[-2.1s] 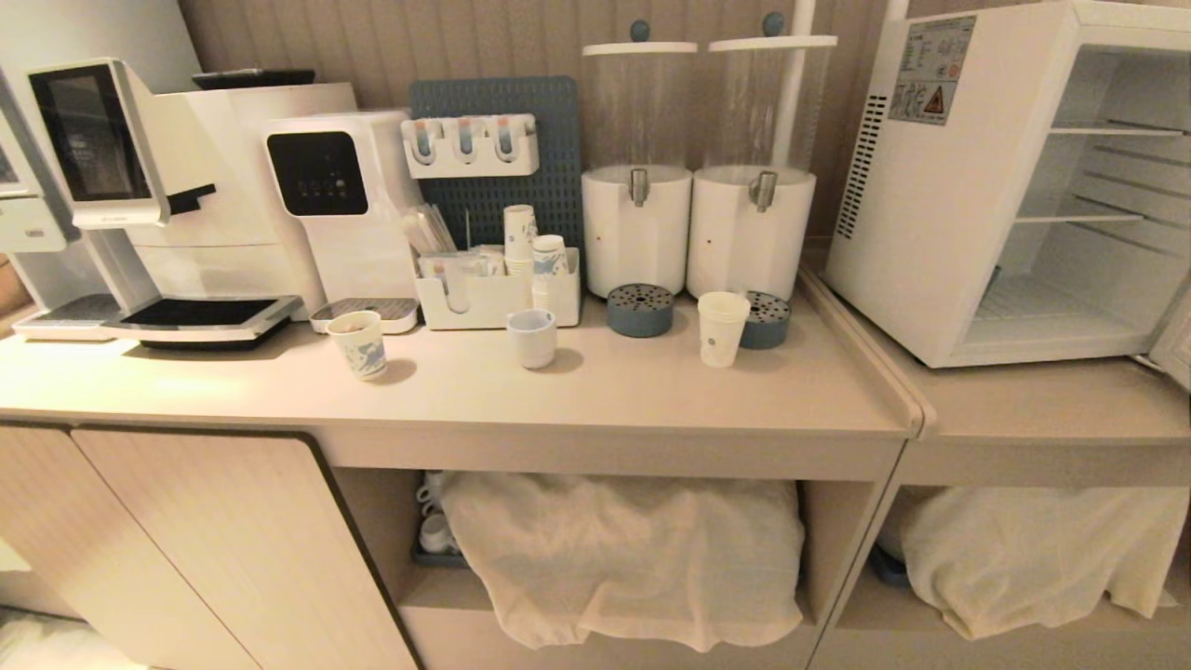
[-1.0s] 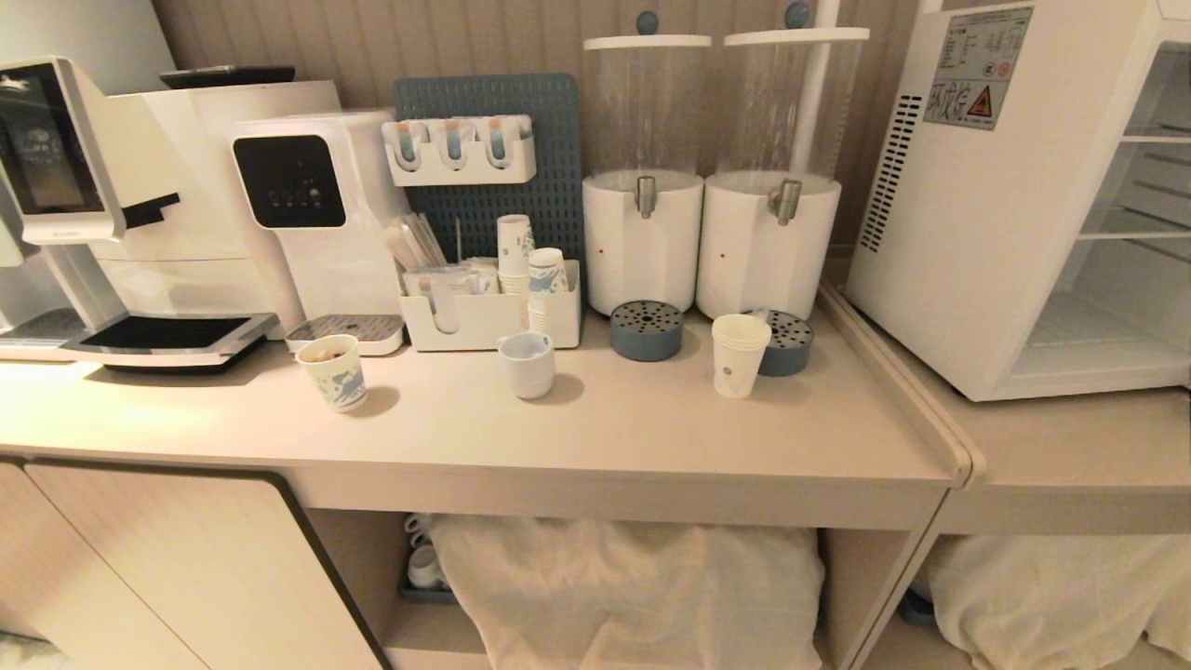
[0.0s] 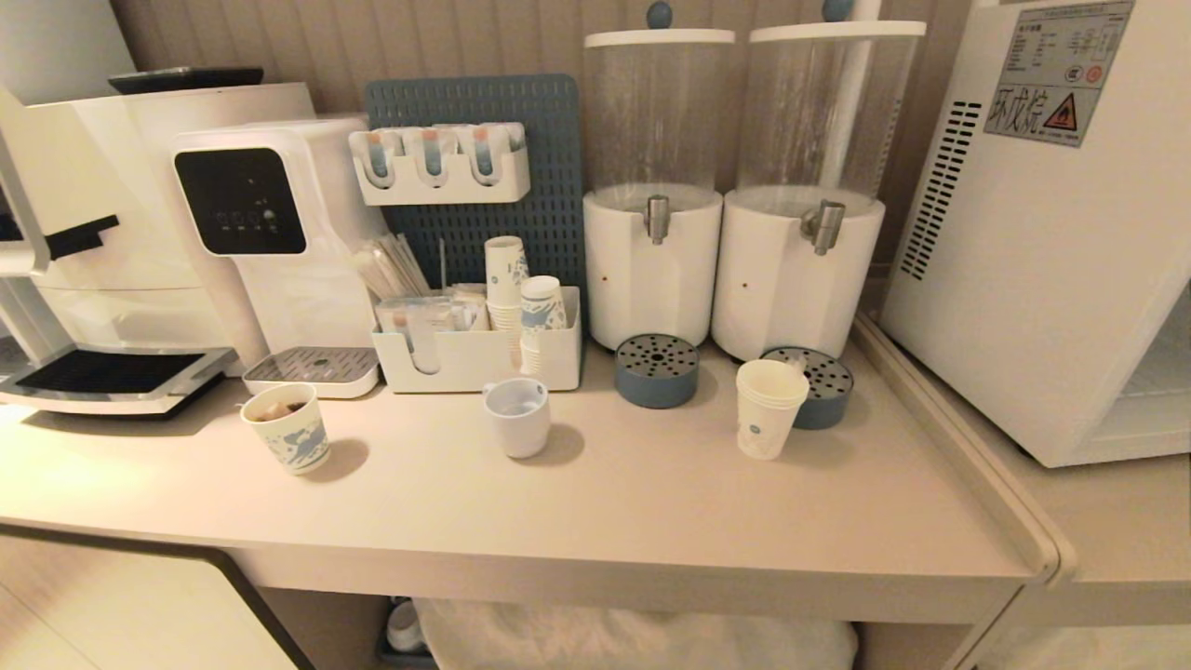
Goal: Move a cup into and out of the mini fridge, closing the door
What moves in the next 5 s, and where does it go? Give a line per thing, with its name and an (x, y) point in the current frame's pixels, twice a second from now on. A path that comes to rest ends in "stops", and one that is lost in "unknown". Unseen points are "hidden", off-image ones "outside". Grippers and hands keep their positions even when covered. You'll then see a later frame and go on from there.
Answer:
robot's right gripper: outside outside outside (1136, 446) (949, 469) (847, 460) (813, 445) (790, 434) (776, 416) stops

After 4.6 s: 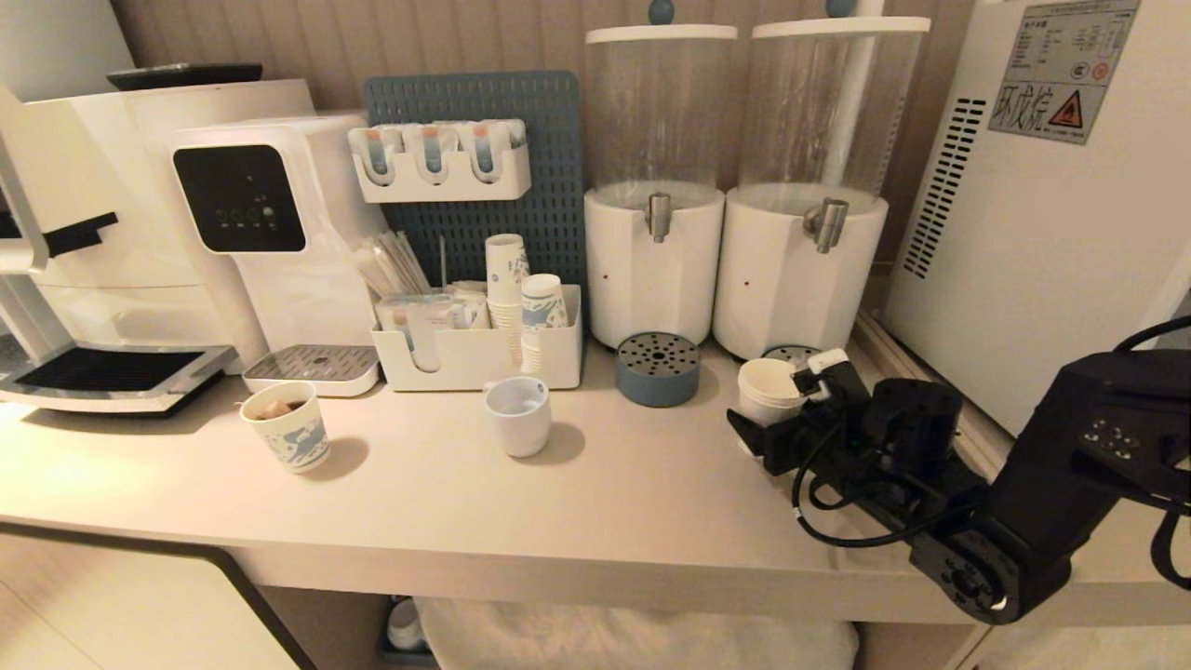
white paper cup: (769, 408) (786, 408) (921, 412) (1157, 420) hidden hidden hidden hidden hidden hidden hidden
robot's right gripper: (765, 414) (770, 419) (840, 387) outside outside stops

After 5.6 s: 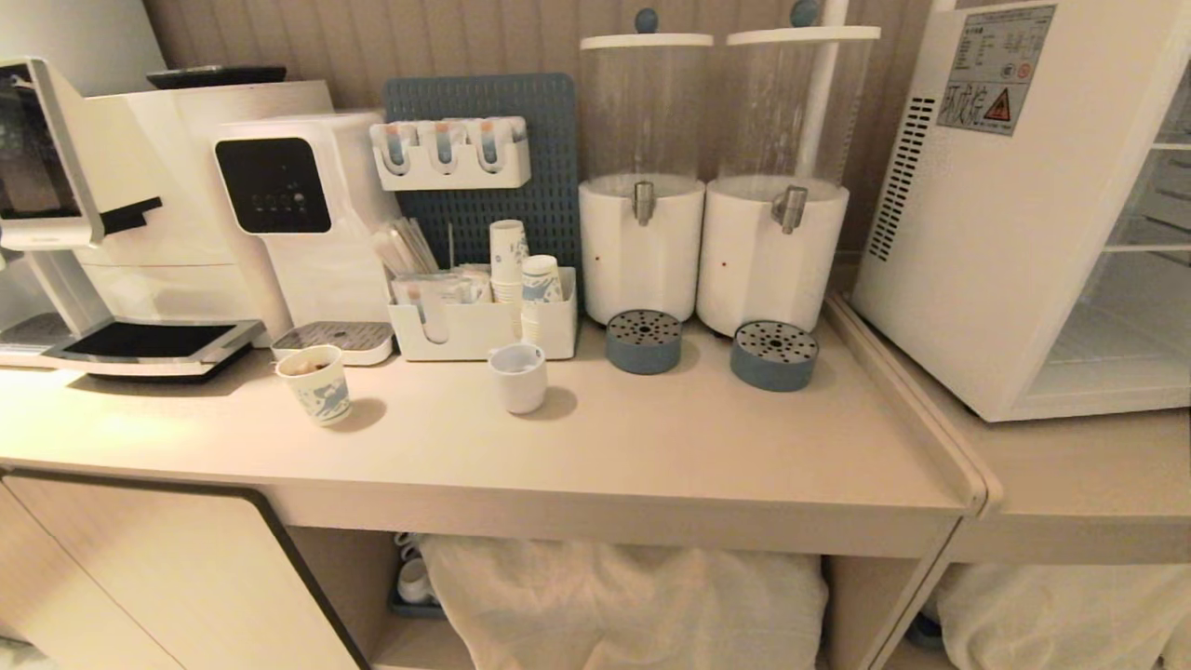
white paper cup: hidden hidden hidden hidden hidden (1159, 251) (1098, 254) (1053, 290) (1034, 316) stops
robot's right gripper: outside outside outside outside outside (1171, 245) (1079, 258) (1024, 294) (1009, 332) (1014, 334) (1001, 348)

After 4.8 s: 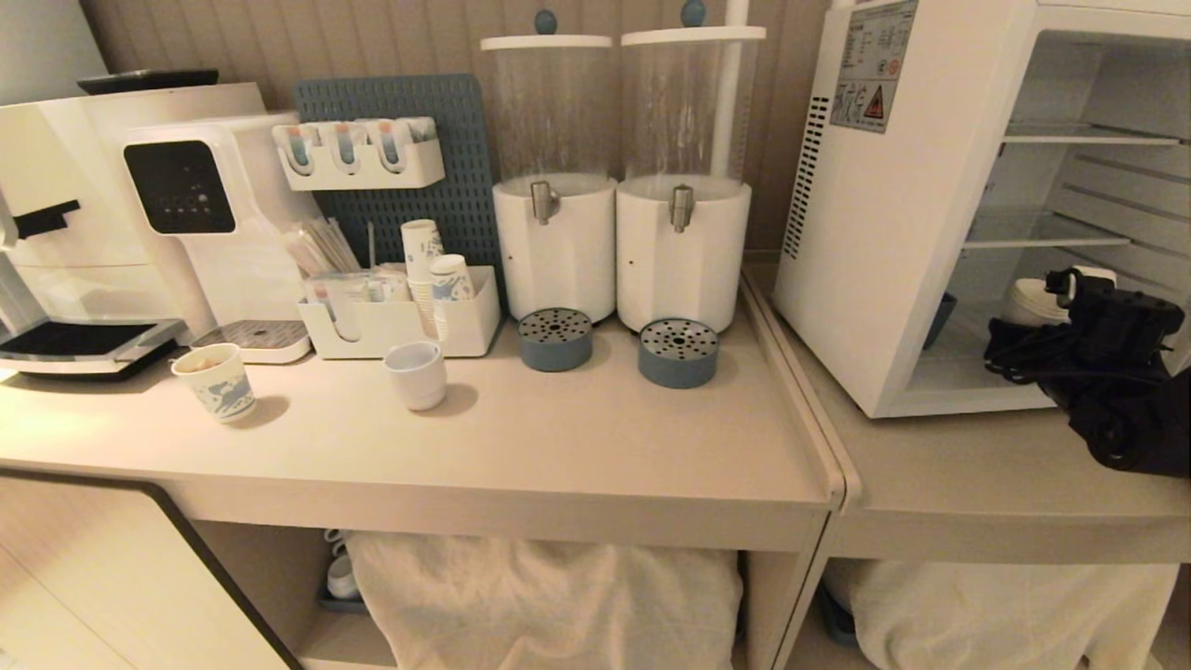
white paper cup: (1035, 324) (1035, 324) (1035, 324) (1035, 324) (1035, 324) (1035, 324) (1033, 324) (1033, 324) (1033, 324) (1027, 320) (996, 304)
robot's right gripper: (1004, 345) (1001, 350) (1003, 360) (1026, 345) (1108, 313) outside outside stops

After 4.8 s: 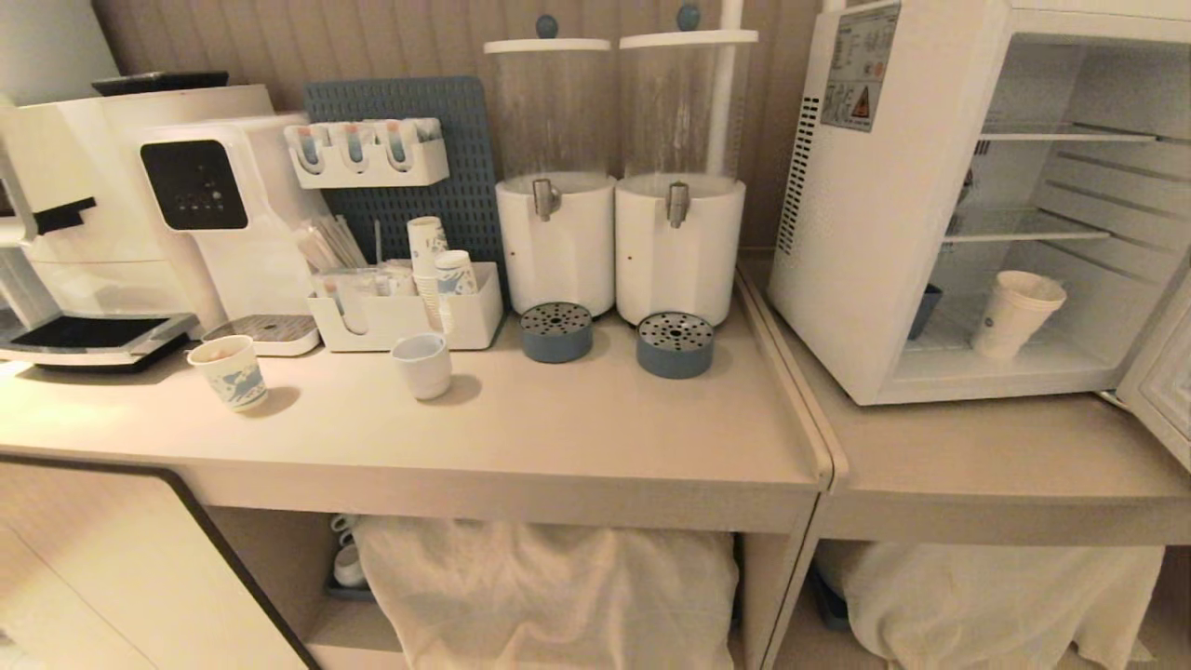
white paper cup: (1016, 314) (965, 288) (963, 286) (964, 285) (938, 285) (888, 286) (822, 288) (757, 289) (701, 291) (694, 292) (690, 284)

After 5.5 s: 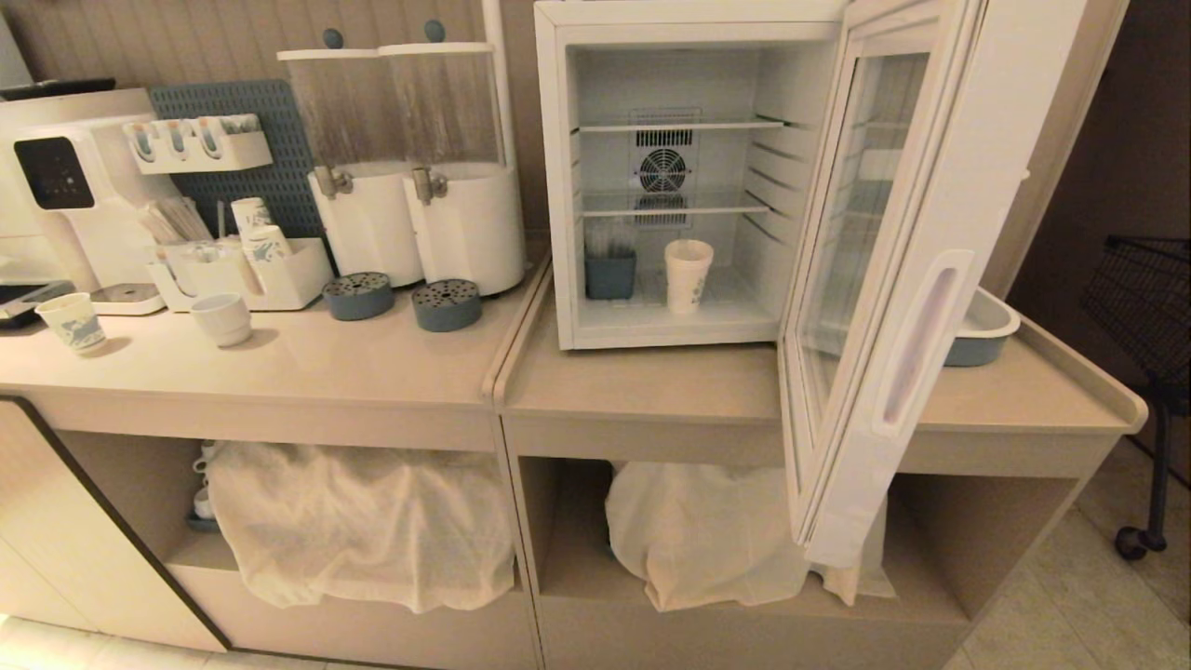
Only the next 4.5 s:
robot's right gripper: outside outside outside outside outside outside outside outside (1108, 328) (965, 370)

